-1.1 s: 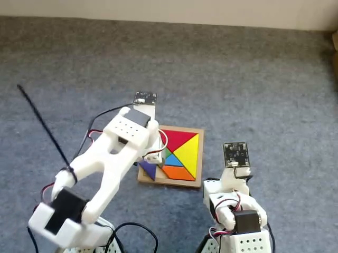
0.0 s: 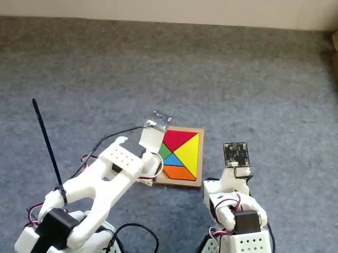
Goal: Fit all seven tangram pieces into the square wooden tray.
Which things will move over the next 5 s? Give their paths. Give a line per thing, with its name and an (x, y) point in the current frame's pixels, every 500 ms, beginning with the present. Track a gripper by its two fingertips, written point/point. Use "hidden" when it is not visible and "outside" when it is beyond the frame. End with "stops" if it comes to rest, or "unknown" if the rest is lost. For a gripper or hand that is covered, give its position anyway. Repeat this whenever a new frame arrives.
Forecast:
left gripper: (140, 163)/(152, 168) (143, 159)/(154, 165) (146, 155)/(157, 161) (133, 147)/(145, 152) (133, 145)/(145, 148) (140, 149)/(152, 151) (141, 152)/(152, 154) (142, 158)/(153, 161) (142, 160)/(153, 163) (141, 156)/(153, 159) (143, 161)/(154, 164)

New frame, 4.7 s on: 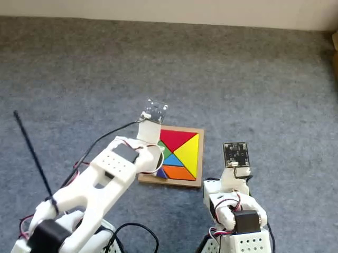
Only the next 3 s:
left gripper: (142, 157)/(153, 160) (144, 163)/(155, 167) (138, 151)/(150, 154) (122, 144)/(135, 143) (115, 137)/(129, 135) (97, 144)/(109, 142) (97, 157)/(104, 158)

